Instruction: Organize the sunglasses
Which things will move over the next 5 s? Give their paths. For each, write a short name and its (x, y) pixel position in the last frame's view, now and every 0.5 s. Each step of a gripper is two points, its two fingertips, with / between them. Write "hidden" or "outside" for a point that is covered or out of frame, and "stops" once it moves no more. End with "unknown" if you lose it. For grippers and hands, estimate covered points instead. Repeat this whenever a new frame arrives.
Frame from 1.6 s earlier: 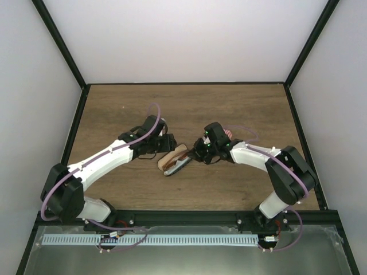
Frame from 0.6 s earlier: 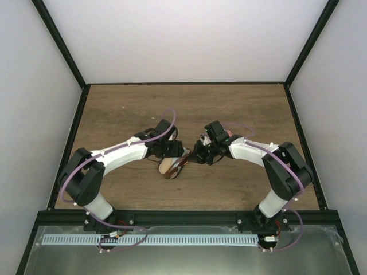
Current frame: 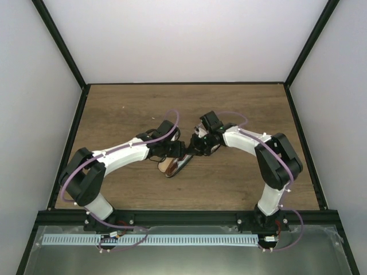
left gripper: (184, 156)/(185, 150) (184, 155)/(185, 149) (185, 154)/(186, 148) (186, 154)/(186, 148) (185, 147)/(185, 140) (169, 142)/(170, 136) (164, 151)/(166, 147) (166, 155)/(169, 151) (173, 154)/(176, 150) (178, 154)/(181, 150) (182, 154)/(186, 151)
right gripper: (185, 151)/(188, 155) (186, 151)/(188, 154) (186, 148)/(189, 151) (186, 143)/(190, 147) (188, 144)/(194, 148) (187, 147)/(197, 153) (184, 150)/(194, 156) (190, 156)/(193, 159) (190, 161)/(193, 163) (190, 161)/(192, 163) (187, 162)/(189, 165)

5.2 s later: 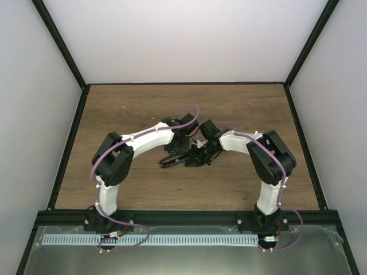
black glasses case: (177, 160) (177, 163) (179, 167) stops
brown sunglasses: (177, 161) (178, 166) hidden hidden hidden hidden hidden hidden hidden (179, 170) (180, 169)
left gripper: (184, 155)/(188, 151) (183, 155)/(187, 152) (181, 141)/(182, 136) (185, 146)/(185, 140) (188, 150)/(188, 144) (182, 147)/(182, 140) (178, 150)/(177, 143) (178, 156)/(179, 149) (184, 159)/(185, 151) (189, 159)/(190, 151) (189, 156)/(190, 149)
right gripper: (185, 163)/(188, 166) (189, 153)/(194, 159) (184, 151)/(186, 153) (185, 157)/(188, 161) (187, 163)/(189, 169) (188, 160)/(192, 169) (186, 159)/(192, 172) (184, 153)/(192, 168) (184, 153)/(191, 168) (186, 155)/(191, 169) (187, 153)/(193, 164)

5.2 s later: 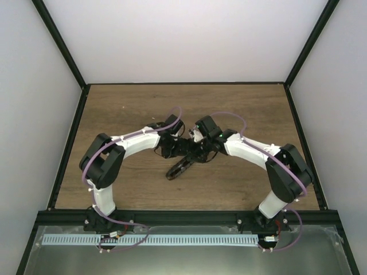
left gripper: (189, 155)/(189, 147) (188, 158)/(189, 151) (178, 152)/(180, 146) (168, 146)/(170, 140) (169, 153)/(174, 147) (169, 162)/(176, 155) (166, 167)/(175, 160) (166, 172)/(175, 164) (167, 170)/(176, 162) (172, 160)/(181, 150) (174, 157)/(184, 147)
right gripper: (188, 152)/(194, 162) (188, 150)/(193, 159) (190, 147)/(194, 154) (191, 143)/(195, 149) (198, 138)/(202, 143) (202, 138)/(205, 143) (201, 139)/(205, 144) (201, 140)/(205, 144) (201, 140)/(205, 144) (202, 140)/(205, 144) (210, 139)/(214, 144)

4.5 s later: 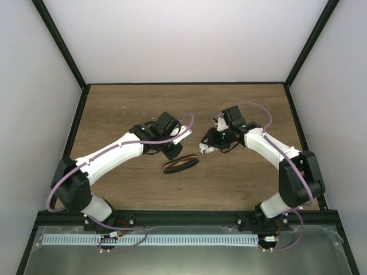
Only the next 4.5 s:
black glasses case: (181, 164) (181, 164) (181, 164) (181, 164) (181, 163) (182, 163) (172, 152) (166, 146) stops
left gripper: (172, 160)/(181, 151) (174, 157)/(183, 148) (176, 155)/(185, 144) (178, 160)/(189, 150) (176, 164)/(186, 155) (173, 168)/(183, 159) (169, 162)/(179, 153) (171, 159)/(179, 151) (184, 147)/(191, 137) (187, 131)/(192, 117)
right gripper: (201, 140)/(205, 144) (209, 139)/(213, 144) (217, 139)/(221, 144) (224, 136)/(229, 142) (223, 137)/(228, 143) (222, 138)/(228, 143) (221, 138)/(227, 144) (221, 138)/(227, 144) (220, 135)/(227, 142) (222, 129)/(229, 136)

